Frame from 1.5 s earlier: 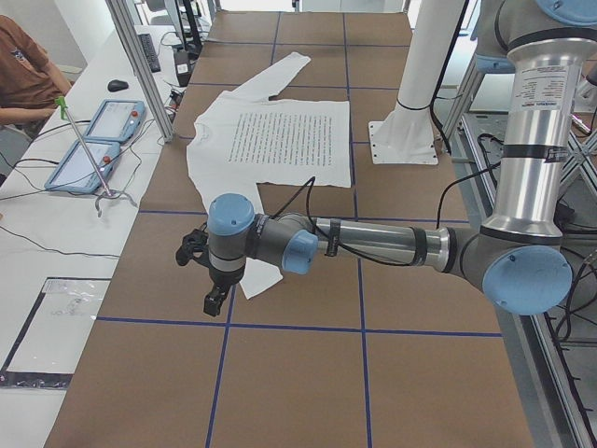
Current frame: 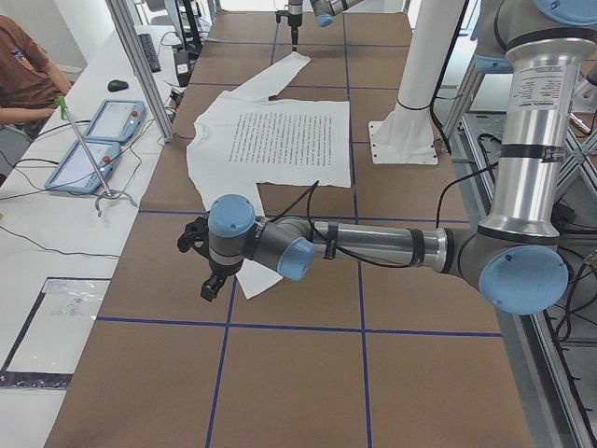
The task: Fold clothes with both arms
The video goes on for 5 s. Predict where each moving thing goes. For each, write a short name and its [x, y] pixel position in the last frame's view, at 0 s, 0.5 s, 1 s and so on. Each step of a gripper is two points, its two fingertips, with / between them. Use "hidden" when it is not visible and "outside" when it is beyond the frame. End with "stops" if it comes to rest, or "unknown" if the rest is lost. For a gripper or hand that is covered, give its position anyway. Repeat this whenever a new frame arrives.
robot's right gripper: [296, 52]/[295, 45] [298, 58]/[297, 51] [298, 59]/[298, 53] [298, 58]/[298, 55] [297, 56]/[297, 55] [291, 49]/[291, 49] [273, 48]/[273, 47] [251, 48]/[251, 48] [236, 71]/[236, 71] [239, 101]/[239, 101] [240, 125]/[240, 125]

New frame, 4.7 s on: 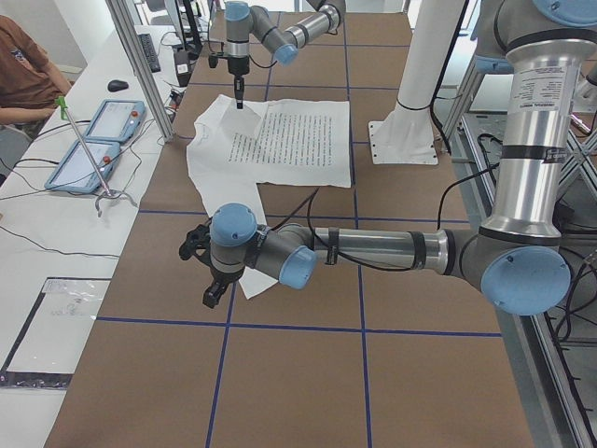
robot's left gripper: [215, 300]/[234, 273] [214, 299]/[234, 272] [211, 297]/[231, 270] [208, 295]/[226, 266] [224, 281]/[234, 252] [249, 274]/[249, 247] [258, 284]/[257, 258] [258, 299]/[259, 274] stops
robot's right gripper: [241, 109]/[241, 109] [238, 133]/[238, 132] [231, 142]/[231, 141] [228, 143]/[230, 133] [231, 116]/[236, 105] [246, 76]/[249, 63] [257, 44]/[257, 33] [262, 40]/[262, 29] stops

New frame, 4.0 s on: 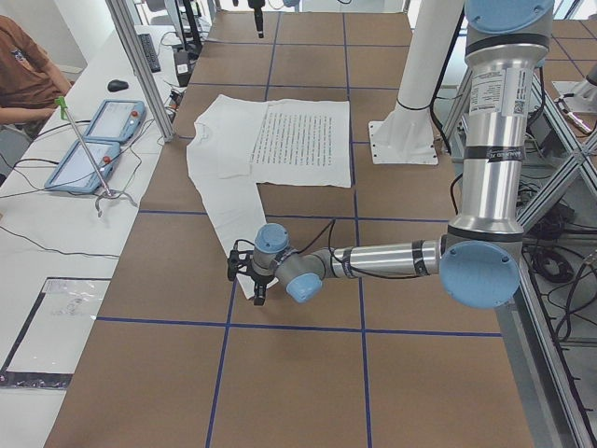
robot's left gripper: [257, 301]/[259, 277] [257, 301]/[259, 278] [257, 300]/[259, 278] [258, 298]/[260, 280] [258, 291]/[258, 286] [258, 293]/[259, 283] [258, 301]/[260, 276] [260, 301]/[262, 276] [261, 299]/[263, 276] [261, 293]/[262, 278] [260, 276]/[260, 275]

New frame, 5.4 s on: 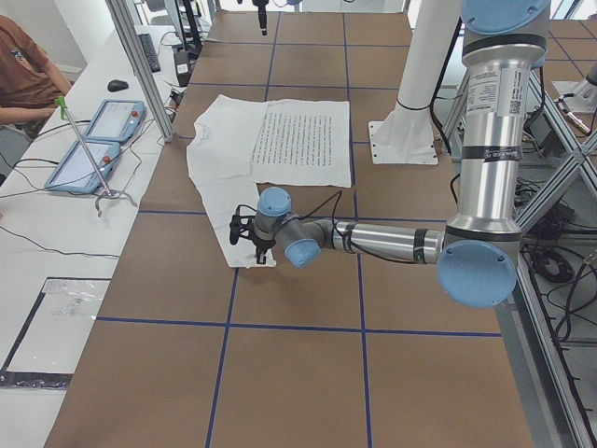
white long-sleeve printed shirt: [259, 159] [260, 155] [262, 149] [263, 144] stops
robot's left gripper: [259, 255]/[259, 255] [255, 204]/[256, 204] [256, 146]/[256, 146] [251, 98]/[251, 98] [254, 84]/[254, 84] [267, 77]/[267, 76] [264, 88]/[264, 87] [273, 95]/[273, 95] [281, 98]/[281, 97] [285, 101]/[285, 95] [284, 106]/[283, 88]
robot's right gripper: [266, 36]/[266, 26] [278, 33]/[278, 23] [290, 33]/[290, 23] stops

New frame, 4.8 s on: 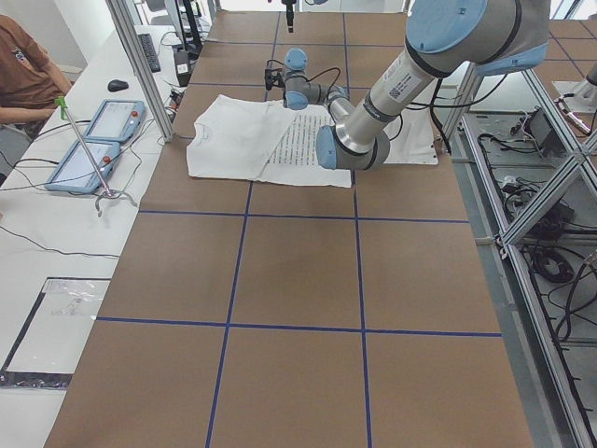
robot's left gripper: [285, 105]/[284, 90] [282, 113]/[281, 94] [286, 133]/[288, 114] [295, 141]/[299, 121] [298, 139]/[303, 119] [298, 139]/[303, 119] [298, 139]/[303, 119] [298, 139]/[303, 119] [298, 139]/[302, 119] [298, 144]/[302, 124] [315, 173]/[316, 154]
robot's right gripper: [292, 33]/[292, 25] [292, 37]/[292, 29] [304, 54]/[306, 47] [325, 82]/[327, 72] [339, 102]/[340, 91] [343, 108]/[343, 97] [345, 109]/[345, 99] [345, 108]/[345, 103] [346, 104]/[346, 104] stops

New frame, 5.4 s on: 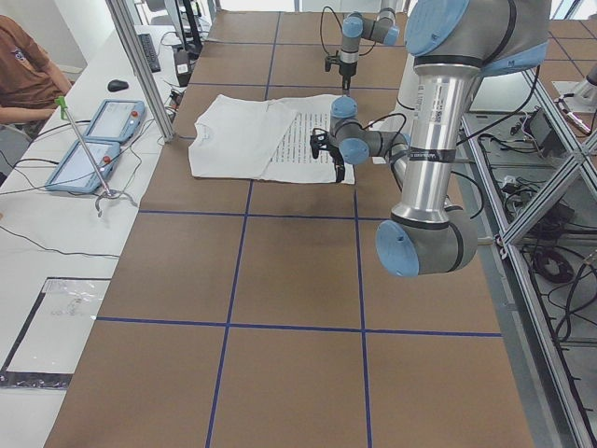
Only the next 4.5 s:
robot's left gripper: [339, 182]/[336, 163] [353, 185]/[349, 167] [352, 187]/[349, 170] [351, 189]/[348, 173] [350, 190]/[347, 174] [350, 189]/[348, 177] [349, 186]/[348, 179] [349, 180]/[349, 179] [350, 165]/[350, 164] [354, 152]/[354, 151]
robot's right gripper: [345, 101]/[345, 101] [344, 101]/[344, 100] [344, 101]/[344, 101] [343, 101]/[343, 101] [343, 101]/[343, 100] [342, 100]/[342, 100] [342, 100]/[342, 100] [341, 100]/[341, 99] [340, 98]/[340, 98] [347, 88]/[347, 88]

